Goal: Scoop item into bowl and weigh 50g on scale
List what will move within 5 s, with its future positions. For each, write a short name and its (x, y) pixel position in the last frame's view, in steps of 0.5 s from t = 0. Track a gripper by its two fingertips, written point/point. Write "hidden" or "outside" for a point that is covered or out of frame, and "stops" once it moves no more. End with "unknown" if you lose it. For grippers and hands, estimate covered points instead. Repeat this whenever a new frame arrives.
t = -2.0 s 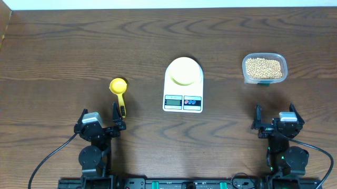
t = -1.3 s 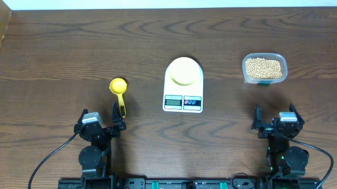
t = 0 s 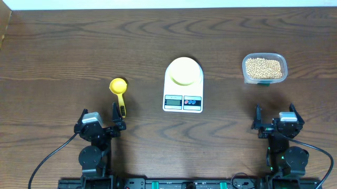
robot's left gripper: (87, 109)/(114, 104) (87, 109)/(114, 104) (87, 109)/(114, 104) (87, 109)/(114, 104) (87, 109)/(114, 104) (87, 109)/(114, 104) (87, 109)/(114, 104) (87, 108)/(114, 103) (88, 97)/(116, 94) (120, 104)/(142, 103) (122, 102)/(139, 101)

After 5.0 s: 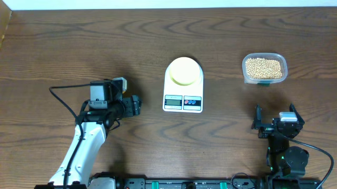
yellow measuring scoop: (119, 92) (119, 92) (119, 92) (119, 92) (120, 87) (117, 74) (111, 61) (105, 48) (104, 44) (100, 34) (93, 9)
robot's left gripper: (122, 102)/(139, 101) (118, 103)/(127, 102) (118, 102)/(129, 101) (115, 102)/(133, 99) (122, 97)/(126, 96) (114, 61)/(117, 61) (113, 54)/(114, 52) (113, 53)/(114, 52) (112, 51)/(114, 50) (109, 39)/(110, 38) (93, 3)/(95, 2)
robot's right gripper: (258, 105)/(289, 105) (258, 105)/(289, 105) (258, 105)/(289, 105) (258, 105)/(289, 105) (258, 105)/(289, 105) (258, 105)/(289, 105) (258, 105)/(289, 105) (258, 105)/(289, 105) (264, 101)/(298, 102) (269, 82)/(307, 81) (261, 6)/outside

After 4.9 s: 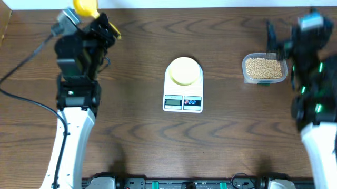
yellow measuring scoop: (93, 12) (94, 1) (118, 6) (142, 10) (160, 14) (161, 12) (162, 12) (163, 12) (163, 13) (171, 12) (200, 7)
robot's left gripper: (100, 13)/(102, 11) outside (129, 9)/(129, 7) (155, 18)/(155, 16) (165, 20)/(165, 17) (166, 16)/(166, 13) (168, 17)/(167, 14) (168, 17)/(168, 14) (169, 18)/(169, 15) (169, 20)/(169, 14) (168, 27)/(175, 15)
robot's right gripper: (266, 17)/(305, 4) (246, 7)/outside (229, 10)/(241, 9) (183, 23)/(193, 22) (166, 28)/(176, 28) (169, 26)/(176, 27) (171, 25)/(173, 25) (172, 24)/(175, 24) (172, 25)/(175, 26) (174, 25)/(174, 25) (210, 12)/(210, 12)

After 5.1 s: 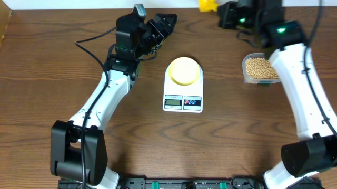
yellow measuring scoop: (211, 5) (277, 35) (274, 62) stops
robot's left gripper: (167, 28)/(176, 17) (165, 29)/(177, 21) (165, 30)/(177, 22) (165, 30)/(177, 23) (165, 31)/(177, 23) (168, 32)/(181, 26) (162, 59)/(182, 62) (176, 88)/(191, 107) (181, 101)/(190, 121) (180, 101)/(185, 122) (174, 100)/(176, 123)
robot's right gripper: (221, 11)/(221, 11) (283, 37)/(283, 37) (278, 58)/(278, 58) (263, 56)/(288, 62) (271, 33)/(299, 38) (274, 34)/(302, 38) stops

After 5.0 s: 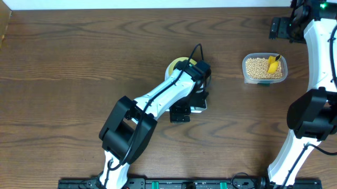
robot's left gripper: (174, 100)/(176, 123) (175, 102)/(172, 124) (179, 101)/(171, 121) (184, 107)/(174, 127) (186, 105)/(175, 125) (187, 105)/(176, 125) (187, 105)/(176, 124) (185, 106)/(174, 125) (186, 106)/(173, 124) (188, 104)/(174, 121) (188, 102)/(174, 120)

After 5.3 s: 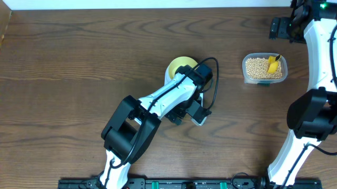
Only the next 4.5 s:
robot's left gripper: (186, 104)/(172, 121) (185, 105)/(172, 121) (185, 105)/(174, 119) (186, 103)/(175, 117) (187, 101)/(176, 114) (185, 103)/(172, 123) (169, 90)/(164, 113) (134, 68)/(138, 90) (116, 63)/(123, 84) (113, 66)/(121, 87)

